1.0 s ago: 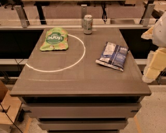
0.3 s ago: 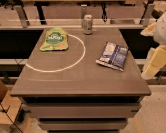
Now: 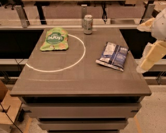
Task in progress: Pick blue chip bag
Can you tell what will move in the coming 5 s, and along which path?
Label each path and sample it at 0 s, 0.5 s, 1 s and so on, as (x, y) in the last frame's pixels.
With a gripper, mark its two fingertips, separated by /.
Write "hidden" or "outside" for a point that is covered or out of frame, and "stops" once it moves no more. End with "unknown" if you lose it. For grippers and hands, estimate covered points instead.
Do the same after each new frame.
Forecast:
blue chip bag: (113, 56) (113, 56) (113, 56) (113, 56) (113, 56) (113, 56) (114, 57) (114, 56) (114, 55) (116, 49) (121, 30)
robot gripper: (139, 71)/(138, 28) (130, 64)/(132, 26) (123, 63)/(127, 30) (117, 65)/(123, 36) (114, 68)/(119, 42) (111, 70)/(117, 48) (111, 69)/(116, 50) (113, 66)/(115, 53) (113, 63)/(115, 56) (115, 57)/(117, 50) (121, 39)/(123, 30)

